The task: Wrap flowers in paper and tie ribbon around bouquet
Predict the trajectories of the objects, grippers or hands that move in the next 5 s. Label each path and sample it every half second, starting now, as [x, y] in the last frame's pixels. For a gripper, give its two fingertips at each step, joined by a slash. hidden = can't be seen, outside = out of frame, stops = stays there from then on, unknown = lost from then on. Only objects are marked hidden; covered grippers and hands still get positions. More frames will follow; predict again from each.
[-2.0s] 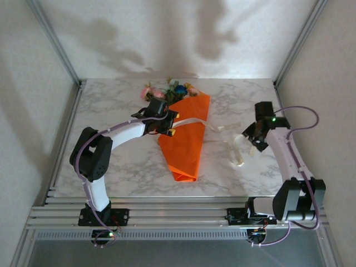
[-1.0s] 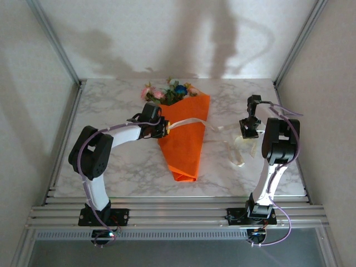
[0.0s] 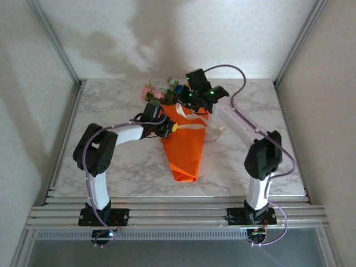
cream ribbon: [199, 124] [200, 124] [195, 126] [188, 133] [188, 136] [191, 137] [193, 139] [194, 140] [193, 139] [194, 139] [196, 139]
robot's right gripper: [180, 100]/[181, 100] [182, 114]/[182, 115] [177, 107]/[178, 107] [160, 124]/[160, 124] [171, 101]/[171, 102] [184, 119]/[184, 119] [181, 119]/[181, 119] [182, 125]/[188, 126] [185, 137]/[195, 131] [178, 135]/[184, 122] [179, 126]/[179, 126]

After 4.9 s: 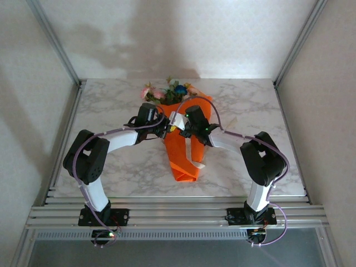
robot's left gripper: [176, 125]/[176, 125] [178, 126]/[178, 126] [178, 127]/[179, 126] [169, 127]/[171, 123] [168, 129]/[175, 126] [169, 133]/[178, 135] [176, 133]/[176, 133] [176, 136]/[176, 136] [176, 138]/[176, 138] [176, 137]/[176, 137] [175, 130]/[175, 130]
robot's right gripper: [179, 125]/[180, 123] [179, 131]/[179, 131] [179, 132]/[179, 131] [176, 125]/[176, 125] [178, 125]/[178, 125] [179, 126]/[179, 126] [180, 125]/[181, 125] [197, 114]/[205, 120] [197, 133]/[198, 142] [194, 136]/[194, 139] [200, 128]/[200, 136]

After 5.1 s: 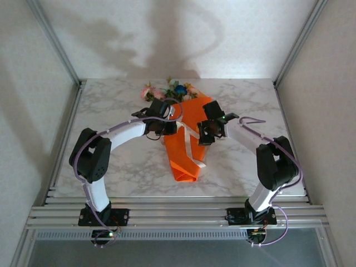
orange-wrapped flower bouquet: [184, 127] [184, 127] [183, 127] [185, 126] [185, 126] [185, 126] [185, 126] [184, 126] [181, 124] [178, 123] [177, 124]
cream ribbon: [194, 138] [194, 137] [192, 130] [185, 127] [176, 131] [181, 135] [181, 134] [180, 132] [180, 134] [180, 135] [179, 137]
robot's left gripper: [176, 130]/[176, 130] [176, 129]/[176, 129] [170, 124]/[170, 124] [144, 117]/[144, 117] [124, 135]/[126, 132] [145, 145]/[149, 130] [160, 141]/[162, 133] [154, 125]/[154, 125] [138, 125]/[139, 125] [117, 136]/[117, 136] [110, 137]/[110, 137]
robot's right gripper: [198, 132]/[199, 142] [195, 130]/[194, 138] [205, 114]/[205, 114] [217, 111]/[217, 112] [217, 121]/[217, 122] [215, 122]/[215, 122] [214, 122]/[214, 122] [219, 121]/[219, 121] [230, 119]/[230, 119] [244, 131]/[244, 131] [248, 134]/[248, 134]

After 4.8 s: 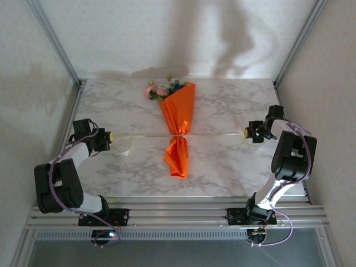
cream ribbon: [179, 136] [180, 137] [180, 139] [181, 140] [184, 141] [189, 141] [194, 141] stops
robot's left gripper: [111, 136]/[111, 136] [109, 138]/[109, 138] [107, 138]/[107, 138] [106, 140]/[106, 140] [130, 125]/[130, 125] [144, 109]/[144, 109] [178, 109]/[178, 109] [176, 110]/[176, 110] [168, 107]/[168, 107] [167, 112]/[167, 112] [165, 115]/[166, 115]
robot's right gripper: [246, 134]/[246, 134] [250, 135]/[250, 136] [251, 137]/[251, 137] [252, 139]/[252, 139] [245, 135]/[246, 145] [199, 121]/[205, 130] [193, 118]/[201, 119] [172, 121]/[180, 118] [231, 127]/[240, 133] [246, 148]/[253, 158] [225, 136]/[232, 143]

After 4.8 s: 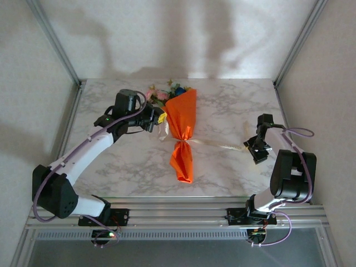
cream ribbon: [196, 141] [196, 141] [196, 141] [196, 141] [196, 141] [196, 141] [196, 141] [196, 141] [196, 141] [186, 137] [179, 135]
robot's left gripper: [166, 115]/[166, 115] [166, 114]/[166, 113] [165, 114]/[165, 114] [162, 127]/[166, 117] [169, 132]/[172, 124] [171, 128]/[171, 127] [167, 127]/[167, 127] [162, 122]/[162, 122] [163, 122]/[163, 122] [166, 121]/[166, 121] [176, 128]/[176, 128]
robot's right gripper: [248, 150]/[254, 160] [170, 129]/[179, 127] [166, 123]/[166, 123] [165, 128]/[165, 128] [167, 130]/[167, 129] [168, 131]/[168, 131] [178, 124]/[186, 120] [256, 143]/[262, 154] [252, 146]/[257, 156] [243, 119]/[243, 119] [147, 105]/[147, 105]

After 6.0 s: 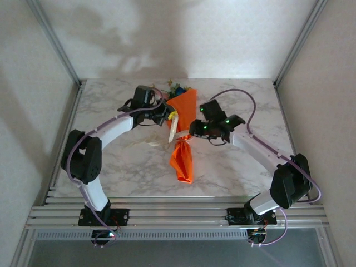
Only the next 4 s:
cream ribbon: [169, 136] [167, 134] [165, 133] [163, 131] [161, 130] [161, 130] [160, 131] [162, 133] [164, 135]
robot's left gripper: [176, 113]/[176, 113] [173, 106]/[173, 106] [170, 107]/[170, 107] [168, 106]/[168, 106] [167, 106]/[167, 106] [167, 107]/[167, 107] [167, 108]/[167, 108] stops
robot's right gripper: [192, 131]/[198, 132] [140, 144]/[150, 141] [147, 137]/[155, 135] [146, 137]/[153, 137] [144, 135]/[153, 134] [139, 129]/[148, 128] [143, 133]/[150, 134] [147, 133]/[147, 133] [146, 140]/[147, 140]

